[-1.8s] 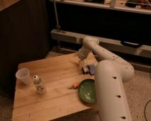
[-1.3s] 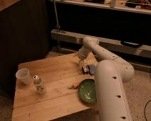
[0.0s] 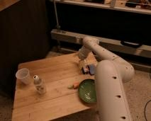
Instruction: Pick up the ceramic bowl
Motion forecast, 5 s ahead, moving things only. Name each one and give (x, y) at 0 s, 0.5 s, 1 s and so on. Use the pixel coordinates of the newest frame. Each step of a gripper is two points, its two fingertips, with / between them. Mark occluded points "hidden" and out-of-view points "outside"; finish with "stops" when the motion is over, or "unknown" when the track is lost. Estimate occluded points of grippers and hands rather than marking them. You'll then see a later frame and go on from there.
robot's right gripper: (78, 68)/(73, 57) (80, 67)/(74, 56) (92, 64)/(82, 53) (105, 69)/(92, 59) (110, 77)/(96, 68) (110, 77)/(96, 69) (112, 81)/(97, 76) (115, 87)/(105, 82) (109, 92)/(100, 88) (107, 93)/(98, 89) (106, 92)/(97, 87)

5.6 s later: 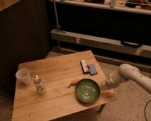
green ceramic bowl: (88, 91) (85, 91) (84, 91) (84, 91) (84, 91) (84, 91) (84, 91) (83, 90) (83, 89) stops
robot's right gripper: (101, 90)/(97, 88) (105, 91)/(95, 87) (109, 90)/(95, 84) (103, 93)/(93, 89) (101, 92)/(91, 89) (98, 92)/(88, 89) (96, 92)/(91, 90) (94, 92)/(92, 91) stops

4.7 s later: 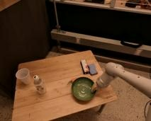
green ceramic bowl: (84, 89) (84, 89) (84, 89) (84, 89) (84, 89) (85, 89) (84, 89) (81, 87) (79, 86) (77, 87) (76, 87)
robot's right gripper: (94, 92)/(92, 91) (95, 93)/(91, 91) (96, 93)/(90, 91) (96, 93)/(91, 91) (96, 93)/(90, 91) (96, 93)/(90, 91) (94, 92)/(90, 91) (93, 87)/(88, 86) (93, 85)/(88, 84) (88, 86)/(87, 86) (87, 85)/(86, 85)

